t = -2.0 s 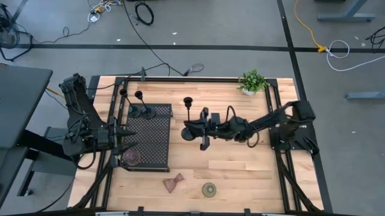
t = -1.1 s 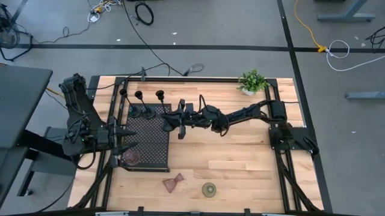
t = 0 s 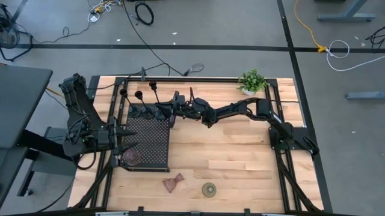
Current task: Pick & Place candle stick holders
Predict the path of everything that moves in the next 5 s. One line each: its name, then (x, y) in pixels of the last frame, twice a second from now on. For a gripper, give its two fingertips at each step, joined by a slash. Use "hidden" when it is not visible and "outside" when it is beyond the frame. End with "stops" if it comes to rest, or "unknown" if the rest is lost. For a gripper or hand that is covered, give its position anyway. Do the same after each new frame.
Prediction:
right gripper: (155, 104)/(155, 106) (157, 102)/(156, 105) (157, 100)/(157, 102) (157, 102)/(156, 104) (156, 104)/(156, 106) (156, 105)/(156, 108) (156, 106)/(155, 109) (156, 105)/(154, 113) (156, 105)/(154, 115) (160, 104)/(157, 114) (170, 114)/(168, 124)

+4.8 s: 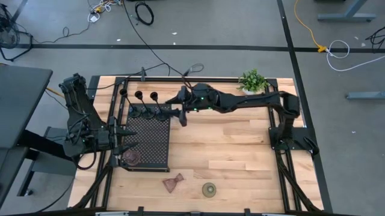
green glass candle holder: (209, 190) (209, 190) (209, 190) (209, 190) (209, 190) (208, 190) (206, 190) (205, 190) (202, 187) (197, 182) (175, 161)
right gripper: (165, 103)/(162, 112) (181, 137)/(179, 147) (204, 175)/(200, 182) (215, 185)/(211, 194) (218, 190)/(213, 200) (214, 190)/(210, 200) (208, 186)/(204, 197) (204, 184)/(200, 193) (199, 181)/(196, 189) (194, 175)/(191, 184) (173, 154)/(171, 163)

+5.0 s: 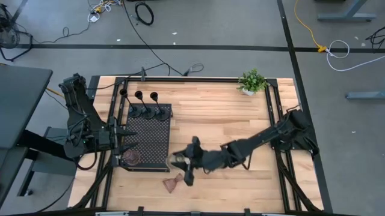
green glass candle holder: (175, 161) (164, 159) (153, 158) (148, 158) (147, 159) (148, 158) stops
right gripper: (173, 154)/(171, 163) (162, 152)/(160, 161) (151, 150)/(149, 159) (145, 151)/(143, 160) (144, 152)/(142, 160) (143, 151)/(142, 160) (143, 150)/(141, 160) (141, 148)/(140, 158) (143, 148)/(141, 157) (152, 155)/(150, 165) (157, 158)/(155, 168)

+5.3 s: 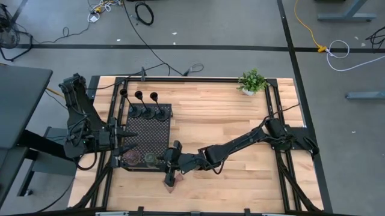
right gripper: (156, 158)/(156, 166) (152, 156)/(152, 158) (151, 153)/(151, 158) (149, 152)/(149, 160) (148, 152)/(147, 160) (151, 153)/(149, 160) (165, 159)/(163, 166) (176, 177)/(175, 187) (177, 177)/(177, 187) (175, 176)/(175, 186) (173, 175)/(174, 184)

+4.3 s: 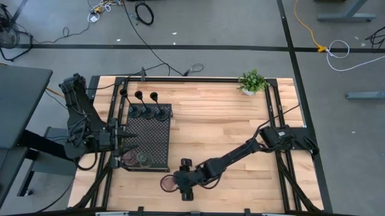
pink glass candle holder: (173, 183) (172, 183) (172, 182) (172, 183) (169, 182) (166, 180) (171, 176) (177, 171) (177, 155) (173, 143) (165, 144)
right gripper: (175, 176)/(176, 187) (174, 175)/(175, 185) (173, 174)/(174, 184) (172, 174)/(173, 184) (171, 175)/(173, 182) (170, 174)/(172, 179) (176, 169)/(179, 174) (184, 164)/(187, 169) (186, 148)/(189, 153) (182, 135)/(185, 140) (176, 135)/(178, 140)

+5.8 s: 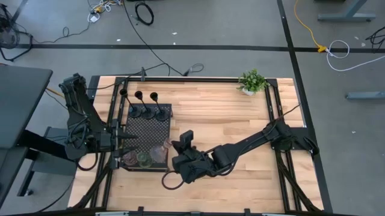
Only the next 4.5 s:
right gripper: (170, 142)/(172, 146) (169, 146)/(170, 151) (167, 148)/(168, 154) (165, 148)/(166, 154) (164, 145)/(165, 151) (164, 143)/(164, 150) (164, 144)/(164, 154) (164, 146)/(164, 158) (166, 145)/(163, 159) (167, 143)/(162, 160)

